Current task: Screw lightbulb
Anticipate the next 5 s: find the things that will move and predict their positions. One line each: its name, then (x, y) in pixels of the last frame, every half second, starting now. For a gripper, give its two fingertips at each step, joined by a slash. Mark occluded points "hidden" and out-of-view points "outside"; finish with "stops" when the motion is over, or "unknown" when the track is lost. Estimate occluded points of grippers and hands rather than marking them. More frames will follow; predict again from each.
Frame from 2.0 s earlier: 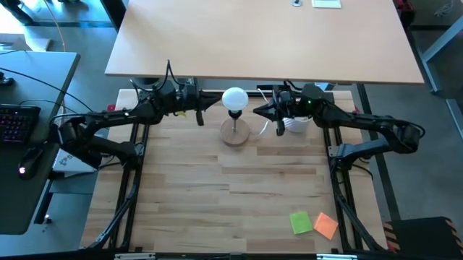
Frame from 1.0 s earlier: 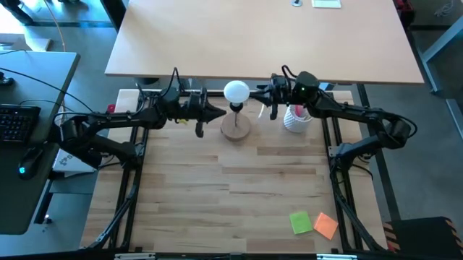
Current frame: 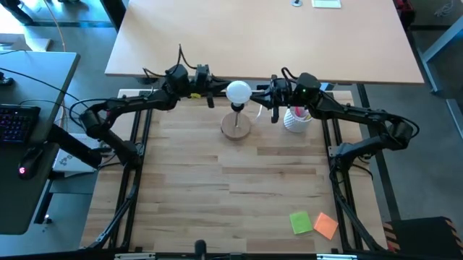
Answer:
white lightbulb: (239, 93) (239, 96) (243, 109) (243, 109) (242, 107) (231, 101) (231, 101) (231, 101) (234, 106) (233, 104) (232, 100)
lamp stand with round wooden base: (236, 121) (235, 125) (241, 137) (241, 137) (237, 134) (231, 130) stops
robot's left gripper: (231, 83)/(231, 83) (231, 92)/(231, 92) (224, 105)/(224, 105) (227, 101)/(227, 101) (232, 109)/(232, 109) (233, 123)/(233, 123) (216, 100)/(216, 100) (223, 95)/(223, 95) (224, 101)/(224, 101) (225, 101)/(225, 101) (223, 111)/(223, 111)
robot's right gripper: (251, 97)/(251, 97) (251, 96)/(251, 96) (257, 86)/(257, 86) (257, 116)/(257, 116) (254, 115)/(254, 115) (256, 107)/(256, 107) (253, 114)/(253, 114) (246, 113)/(246, 113) (246, 114)/(246, 114) (244, 111)/(244, 111) (248, 97)/(248, 97)

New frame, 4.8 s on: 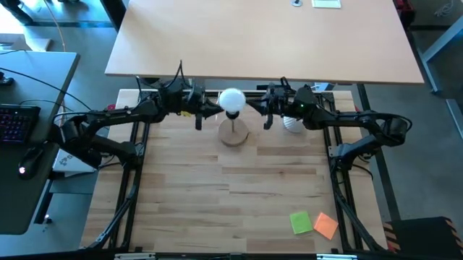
robot's left gripper: (224, 109)/(224, 109) (219, 108)/(219, 108) (223, 107)/(223, 107) (222, 104)/(222, 104) (217, 99)/(217, 99) (214, 89)/(214, 89) (219, 84)/(219, 84) (222, 90)/(222, 90) (221, 96)/(221, 96) (225, 103)/(225, 103) (215, 84)/(215, 84)
robot's right gripper: (246, 102)/(246, 102) (248, 95)/(248, 95) (244, 88)/(244, 88) (242, 96)/(242, 96) (241, 116)/(241, 116) (239, 109)/(239, 109) (236, 108)/(236, 108) (234, 107)/(234, 107) (235, 105)/(235, 105) (241, 113)/(241, 113) (247, 110)/(247, 110)

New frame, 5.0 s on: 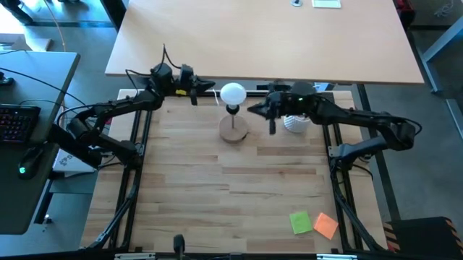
white lightbulb: (233, 95) (233, 95) (233, 95) (233, 94) (228, 79) (229, 82) (226, 82) (229, 81) stops
lamp stand with round wooden base: (233, 124) (233, 124) (233, 124) (233, 124) (231, 114) (230, 114) (229, 113) (231, 113) stops
robot's left gripper: (215, 84)/(215, 84) (219, 88)/(219, 88) (219, 87)/(219, 90) (221, 92)/(220, 100) (224, 101)/(221, 110) (222, 105)/(221, 114) (212, 81)/(214, 90) (218, 82)/(220, 93) (223, 90)/(223, 101) (219, 91)/(221, 102) (214, 75)/(217, 86)
robot's right gripper: (247, 110)/(247, 110) (252, 104)/(252, 103) (246, 105)/(248, 92) (243, 100)/(245, 87) (246, 90)/(250, 79) (248, 90)/(252, 80) (245, 95)/(247, 82) (237, 89)/(240, 76) (240, 86)/(243, 75) stops

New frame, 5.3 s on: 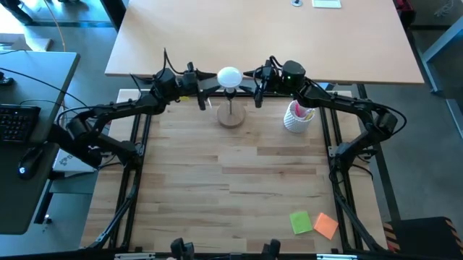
robot's left gripper: (216, 75)/(220, 86) (220, 79)/(223, 90) (223, 83)/(225, 94) (223, 87)/(225, 98) (214, 75)/(218, 86) (215, 75)/(219, 85) (221, 79)/(224, 90) (226, 89)/(228, 100) (224, 95)/(227, 106) (219, 96)/(223, 105) (220, 99)/(223, 108)
robot's right gripper: (240, 87)/(244, 75) (242, 83)/(246, 72) (243, 81)/(248, 70) (246, 79)/(251, 68) (242, 84)/(246, 72) (242, 82)/(246, 70) (243, 80)/(248, 69) (245, 76)/(251, 66) (249, 91)/(251, 80) (235, 92)/(238, 82) (228, 92)/(230, 85)

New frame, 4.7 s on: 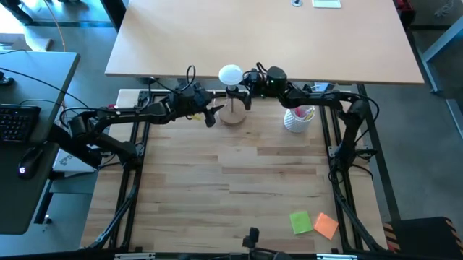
white lightbulb: (231, 77) (231, 75) (222, 90) (225, 95) (228, 100) (229, 100) (229, 100) (229, 100) (229, 101) (233, 103) (231, 99)
lamp stand with round wooden base: (232, 107) (231, 108) (226, 123) (228, 125) (230, 128) stops
robot's left gripper: (219, 97)/(223, 106) (218, 99)/(222, 108) (208, 99)/(213, 108) (206, 105)/(211, 114) (208, 105)/(212, 113) (209, 106)/(211, 110) (212, 102)/(213, 103) (216, 87)/(216, 87) (225, 94)/(225, 94) (227, 104)/(227, 104) (221, 101)/(221, 101)
robot's right gripper: (230, 93)/(232, 83) (228, 91)/(229, 87) (221, 106)/(223, 102) (218, 115)/(221, 109) (229, 117)/(233, 108) (246, 119)/(250, 109) (248, 127)/(250, 118) (248, 106)/(248, 105) (242, 105)/(242, 105) (244, 97)/(244, 97) (245, 95)/(245, 95)

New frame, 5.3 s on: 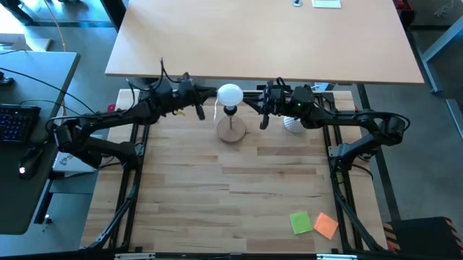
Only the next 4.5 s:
white lightbulb: (230, 96) (232, 97) (234, 98) (228, 92) (227, 92) (228, 91) (229, 90) (230, 86) (233, 82) (233, 82)
robot's left gripper: (216, 89)/(216, 89) (222, 94)/(222, 94) (225, 104)/(225, 105) (222, 105)/(222, 105) (214, 87)/(214, 87) (216, 88)/(216, 88) (218, 92)/(218, 92) (222, 104)/(222, 104) stops
robot's right gripper: (244, 99)/(244, 99) (244, 100)/(244, 100) (245, 95)/(245, 95) (244, 96)/(244, 96) (243, 99)/(243, 99) (234, 99)/(234, 99) (235, 94)/(235, 94) (237, 88)/(237, 88) (243, 79)/(243, 79) (247, 78)/(247, 78)

